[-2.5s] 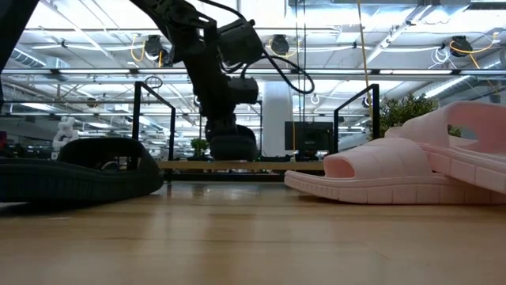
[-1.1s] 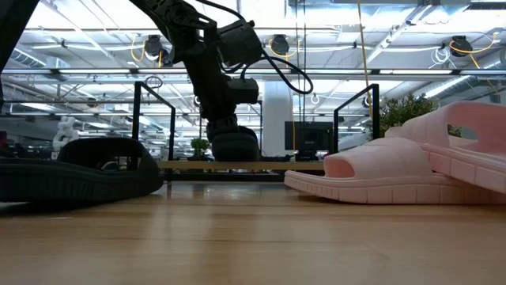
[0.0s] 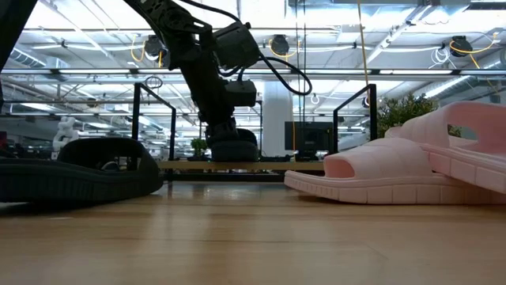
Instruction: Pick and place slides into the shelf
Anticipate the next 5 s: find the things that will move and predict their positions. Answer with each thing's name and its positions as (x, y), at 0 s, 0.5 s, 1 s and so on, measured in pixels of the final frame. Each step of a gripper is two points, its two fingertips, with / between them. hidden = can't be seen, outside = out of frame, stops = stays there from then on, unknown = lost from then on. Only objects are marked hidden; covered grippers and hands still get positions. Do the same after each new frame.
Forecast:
robot's left gripper: (231, 145)/(231, 147) (231, 142)/(231, 149) (231, 129)/(232, 137) (229, 108)/(231, 115) (200, 38)/(199, 38) (132, 41)/(120, 30) (111, 118)/(99, 124) (117, 140)/(108, 150) (116, 141)/(113, 151) (119, 134)/(117, 144) (120, 141)/(119, 151)

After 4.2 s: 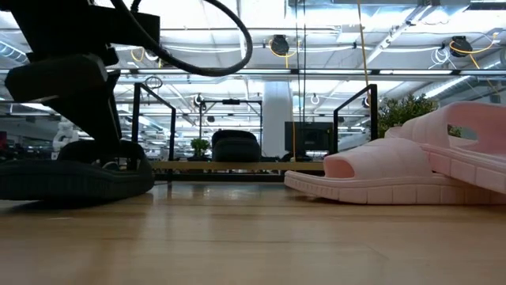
black slide sandal: (76, 173) (76, 172) (76, 171) (97, 136) (133, 78) (169, 44) (197, 51) (188, 78) (179, 105) (173, 125) (172, 133)
robot's left gripper: (118, 138)/(115, 147) (122, 134)/(120, 144) (122, 147)/(121, 158) (128, 156)/(128, 156) (140, 100)/(140, 100) (185, 3)/(185, 3) (206, 45)/(206, 45) (190, 79)/(190, 79) (189, 105)/(189, 105) (191, 122)/(191, 122) (195, 125)/(195, 125)

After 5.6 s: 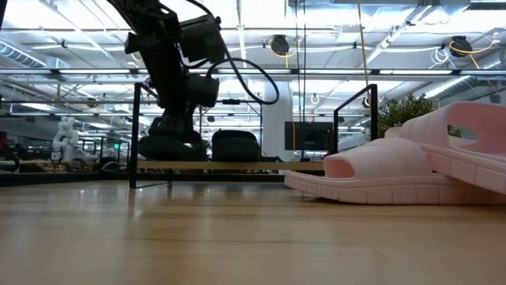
robot's left gripper: (193, 136)/(193, 136) (193, 136)/(193, 136) (194, 134)/(194, 136) (194, 129)/(193, 134) (195, 128)/(194, 133) (197, 128)/(196, 132) (197, 101)/(197, 105) (208, 36)/(209, 39) (236, 33)/(239, 33) (246, 89)/(249, 92) (250, 85)/(254, 87)

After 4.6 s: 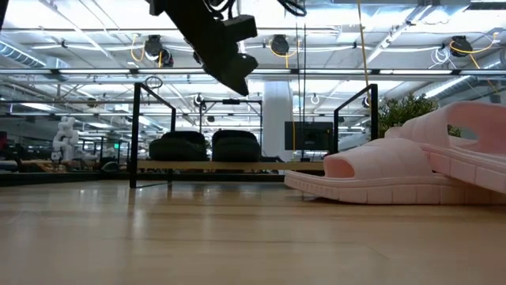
robot's left gripper: (246, 90)/(250, 93) (250, 86)/(254, 87) (246, 86)/(254, 91) (239, 97)/(243, 107) (236, 115)/(237, 128) (234, 120)/(235, 132) (229, 126)/(230, 138) (229, 133)/(229, 136) stops

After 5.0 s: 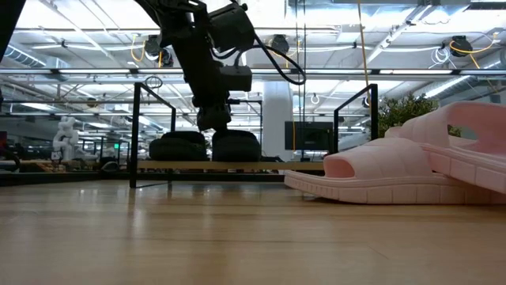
black slide sandal: (236, 146) (234, 146) (234, 141) (226, 141) (226, 141) (227, 144) (224, 145) stops
robot's left gripper: (227, 131)/(228, 136) (227, 133)/(227, 133) (232, 125)/(232, 125) (225, 125)/(225, 125) (226, 126)/(226, 126) (222, 130)/(222, 131) (222, 127)/(222, 131) (222, 127)/(222, 132) (226, 113)/(227, 117) (202, 65)/(202, 66) (208, 37)/(209, 33)

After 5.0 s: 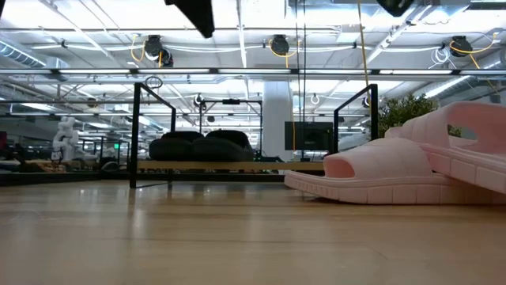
robot's left gripper: (208, 37)/(209, 33) (226, 24)/(229, 18) (228, 26)/(231, 21) (229, 26)/(232, 22) (226, 22)/(229, 17) (216, 17)/(219, 11) (205, 14)/(207, 9) (197, 5)/outside (198, 5)/outside (198, 6)/(197, 0) (194, 26)/(194, 22)

